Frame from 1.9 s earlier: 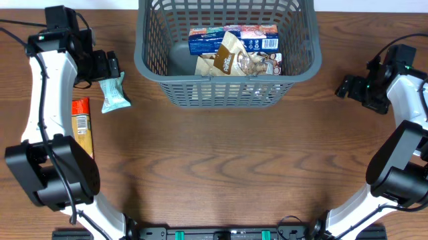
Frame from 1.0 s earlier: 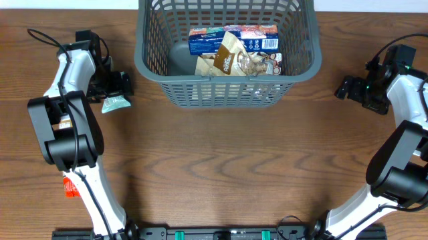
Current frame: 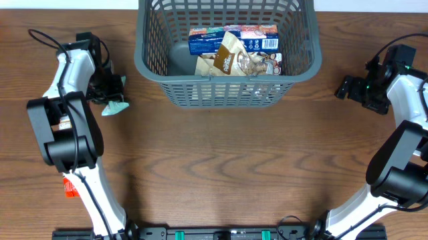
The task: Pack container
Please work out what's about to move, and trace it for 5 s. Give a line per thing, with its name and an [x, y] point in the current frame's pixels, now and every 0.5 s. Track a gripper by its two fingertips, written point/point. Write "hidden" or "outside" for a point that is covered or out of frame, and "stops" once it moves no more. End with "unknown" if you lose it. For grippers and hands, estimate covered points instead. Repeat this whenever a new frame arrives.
mint green packet: [114, 94] [109, 51] [132, 32] [154, 51] [177, 70] [190, 81] stops
robot's left gripper: [112, 101]/[117, 100] [81, 43]/[87, 42] [173, 26]/[177, 30] [189, 32]/[192, 41] [186, 23]/[194, 48] [93, 3]/[123, 31] [21, 89]/[69, 98] [30, 142]/[68, 132] [51, 146]/[84, 137] [60, 137]/[93, 131] [60, 140]/[93, 135]

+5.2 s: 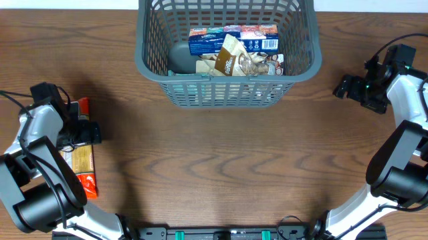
orange-ended spaghetti pack: [77, 148] [77, 148] [75, 146] [85, 142] [94, 94] [108, 50] [132, 30] [171, 17] [204, 17] [212, 36] [213, 64]
robot's left gripper: [64, 145]/[96, 140] [62, 146]/[94, 139] [72, 144]/[80, 141] [79, 139]/[83, 138] [94, 85]/[99, 85] [114, 39]/[119, 40] [139, 19]/[144, 23] [176, 4]/[179, 10] [207, 10]/[209, 15] [213, 30]/[214, 35] [213, 29]/[216, 56]

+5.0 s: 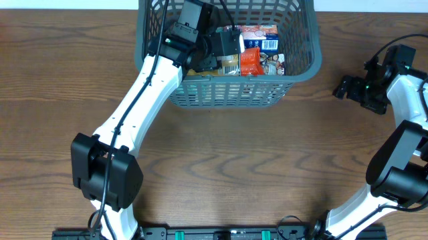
robot's left gripper: [213, 29]/[216, 56] outside/[198, 11] outside [12, 46]/[55, 36] [38, 113]/[80, 99] [49, 144]/[93, 131] [62, 145]/[106, 135] [104, 135]/[145, 143] [111, 133]/[151, 146] stops
robot's right gripper: [337, 93]/[365, 105] [339, 87]/[367, 98] [363, 32]/[396, 41] [363, 23]/[401, 31] [366, 60]/[408, 73] [339, 118]/[378, 129] [335, 134]/[371, 147] [339, 133]/[376, 149] [338, 138]/[375, 153] [333, 150]/[369, 166] [329, 132]/[366, 142]

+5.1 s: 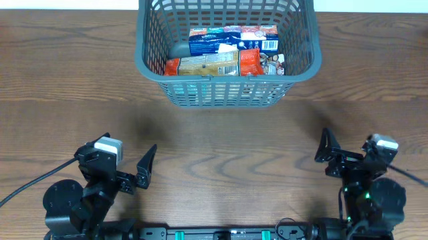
robot's left gripper: [111, 133]/[151, 146] [112, 133]/[152, 146] [112, 133]/[152, 146] [112, 133]/[152, 146] [112, 133]/[152, 146] [112, 133]/[152, 146] [112, 133]/[152, 146] [112, 133]/[152, 146] [108, 137]/[149, 148] [104, 131]/[145, 139] [95, 133]/[136, 135]
robot's right gripper: [328, 127]/[365, 135] [302, 130]/[341, 126] [298, 135]/[336, 130] [298, 144]/[334, 141] [298, 144]/[335, 141] [310, 141]/[346, 144] stops

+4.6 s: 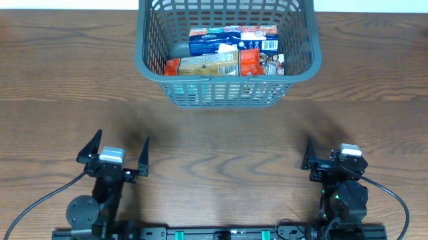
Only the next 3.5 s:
robot's left gripper: [103, 130]/[144, 138] [96, 134]/[136, 135] [100, 138]/[137, 137] stops

